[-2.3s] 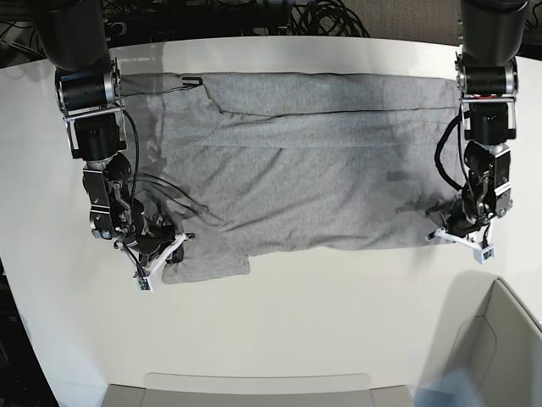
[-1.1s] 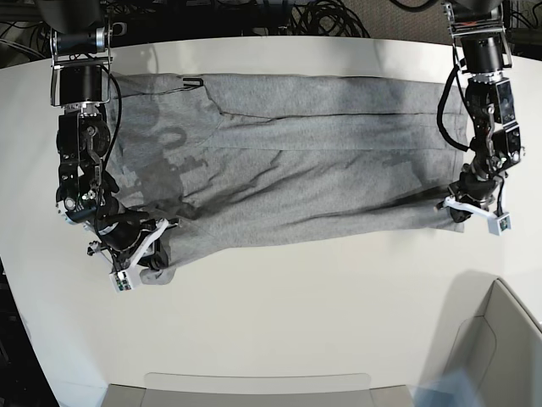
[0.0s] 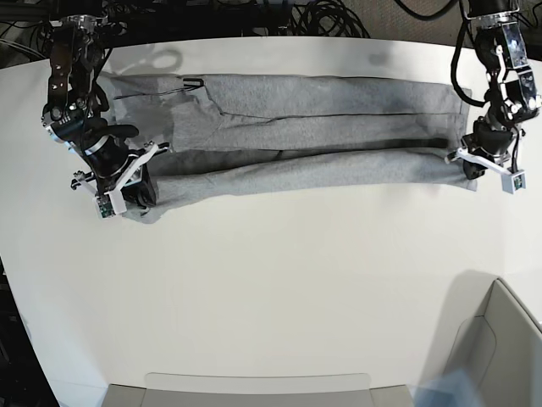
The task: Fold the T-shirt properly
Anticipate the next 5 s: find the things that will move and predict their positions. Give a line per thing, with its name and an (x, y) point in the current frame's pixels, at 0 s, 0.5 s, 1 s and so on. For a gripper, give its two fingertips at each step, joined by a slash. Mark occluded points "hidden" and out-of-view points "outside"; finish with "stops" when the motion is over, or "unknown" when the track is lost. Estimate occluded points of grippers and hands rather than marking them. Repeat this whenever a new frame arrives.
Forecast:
grey T-shirt with black lettering: (278, 137) (275, 131) (272, 126) (272, 126) (272, 126) (274, 126) (284, 126) (294, 126) (302, 126) stops
robot's left gripper: (463, 172)/(461, 173) (457, 150)/(455, 151) (453, 126)/(451, 127) (455, 128)/(442, 130) (454, 138)/(440, 140) (452, 123)/(440, 125) (443, 122)/(440, 122) (480, 150)/(478, 150) (479, 135)/(476, 136) (491, 139)/(480, 140) (489, 137)/(476, 137)
robot's right gripper: (148, 204)/(146, 204) (129, 175)/(127, 175) (132, 136)/(130, 136) (140, 131)/(125, 135) (141, 126)/(126, 130) (138, 129)/(124, 133) stops

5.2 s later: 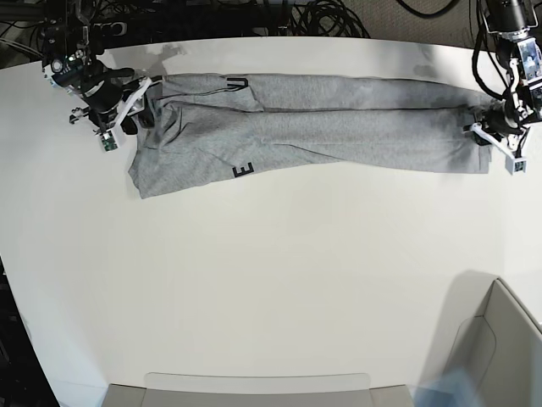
grey T-shirt with black lettering: (302, 126) (305, 126) (303, 126) (304, 125) (303, 125) (283, 127) (265, 127) (260, 127) stops
robot's left gripper: (489, 131)/(476, 132) (491, 118)/(478, 119) (454, 110)/(451, 110) (466, 121)/(464, 120) (490, 142)/(487, 142) (429, 135)/(426, 134) (350, 134)/(347, 133) (320, 118)/(317, 117) (316, 129)/(309, 126) (315, 135)/(300, 128) (333, 117)/(333, 117)
robot's right gripper: (144, 128)/(130, 133) (150, 126)/(135, 131) (144, 122)/(130, 127) (145, 123)/(130, 128) (145, 124)/(130, 129) (145, 124)/(131, 129) (146, 123)/(131, 128) (148, 123)/(134, 129) (148, 127)/(134, 132) (148, 127)/(134, 132) (136, 145)/(121, 149)

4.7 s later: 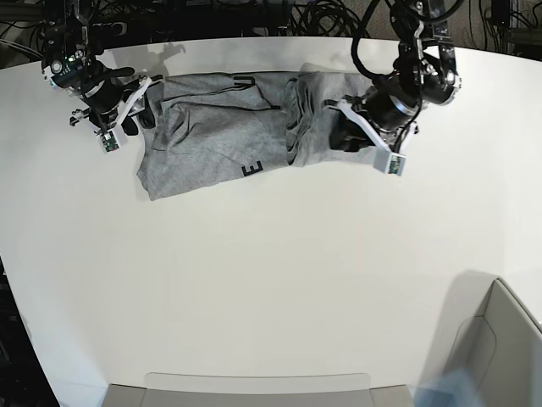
grey T-shirt with black lettering: (259, 127) (259, 127) (259, 127) (259, 127) (260, 127) (262, 127) (255, 136) (207, 154) (231, 154) (248, 154) (252, 153)
robot's left gripper: (337, 142)/(327, 138) (311, 110)/(310, 110) (282, 105)/(282, 105) (286, 102)/(286, 102) (287, 101)/(287, 101) (287, 100)/(286, 99) (282, 116)/(282, 116) (299, 112)/(299, 112) (362, 110)/(362, 110) stops
robot's right gripper: (148, 127)/(133, 133) (129, 159)/(114, 162) (142, 161)/(127, 162) (142, 139)/(130, 136) (167, 146)/(156, 143) (185, 145)/(177, 144) (165, 163)/(162, 163) (106, 179)/(102, 179) (201, 185)/(198, 187) (262, 167)/(259, 170) (295, 148)/(283, 162)

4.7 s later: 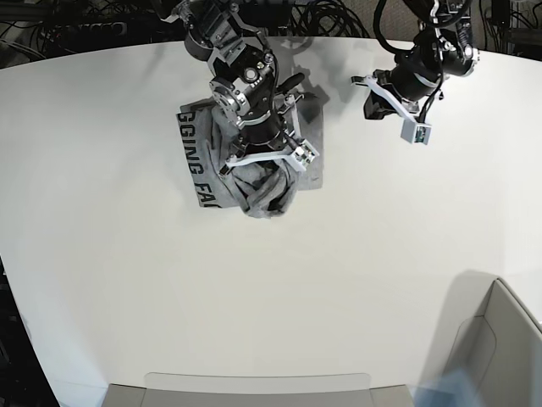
grey T-shirt with black lettering: (251, 154) (253, 153) (255, 151) (256, 151) (257, 151) (270, 156) (276, 157) (279, 158) stops
robot's left gripper: (361, 111)/(361, 111) (361, 109)/(361, 109) (361, 107)/(361, 107) (359, 104)/(359, 104) (359, 105)/(359, 105) (358, 105)/(358, 104) (358, 105)/(358, 105) (354, 102)/(353, 102) (354, 102)/(354, 102) (292, 95)/(292, 94) (285, 83)/(284, 83)
robot's right gripper: (272, 165)/(268, 168) (322, 140)/(310, 156) (294, 146)/(279, 162) (305, 145)/(291, 160) (335, 176)/(322, 192) (337, 196)/(325, 211) (355, 194)/(345, 211) (356, 160)/(346, 177) (338, 187)/(325, 205) (194, 235)/(194, 235) (188, 173)/(187, 174)

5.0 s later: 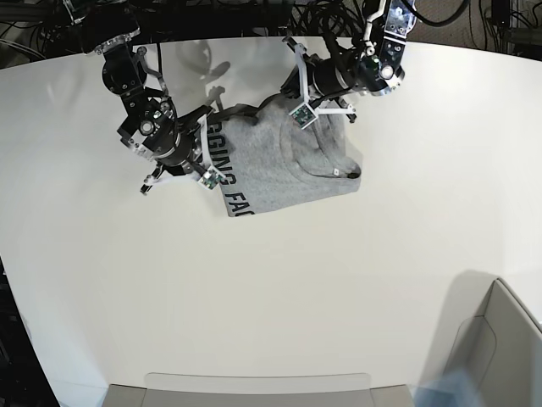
grey T-shirt with black lettering: (279, 159) (298, 167) (312, 175) (319, 186) (327, 197) (347, 200) (367, 203) (385, 205) (378, 207) (373, 208) (385, 212)
robot's left gripper: (287, 85)/(287, 84) (380, 167)/(379, 167) (369, 157)/(369, 156) (285, 104)/(285, 104) (355, 147)/(355, 147) (325, 175)/(325, 175) (309, 166)/(308, 166) (403, 168)/(403, 168) (378, 176)/(378, 175) (303, 192)/(303, 192) (351, 208)/(350, 208)
robot's right gripper: (191, 170)/(190, 170) (261, 117)/(261, 117) (195, 195)/(194, 195) (220, 192)/(219, 192) (265, 150)/(265, 151) (164, 173)/(163, 173) (160, 155)/(159, 156) (162, 155)/(161, 155) (161, 155)/(161, 155) (164, 143)/(164, 143) (165, 133)/(165, 133)

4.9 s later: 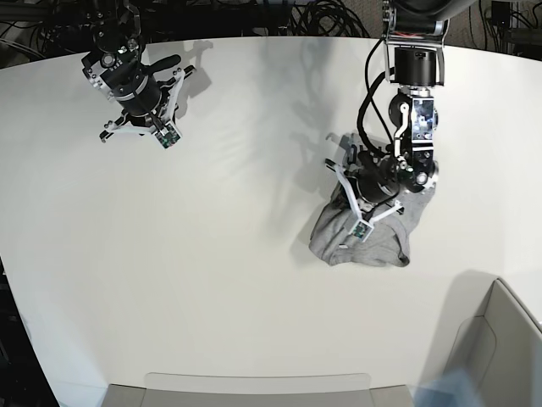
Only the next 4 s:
grey T-shirt with black lettering: (373, 210) (412, 216) (421, 214) stops
robot's left gripper: (330, 196)/(330, 196) (380, 215)/(380, 215) (390, 235)/(390, 235) (428, 117)/(428, 117) (486, 33)/(485, 32) outside outside outside outside
robot's right gripper: (165, 132)/(165, 133) (165, 132)/(165, 132) (165, 167)/(164, 167) (175, 107)/(175, 107) (161, 3)/(160, 3) outside outside outside outside

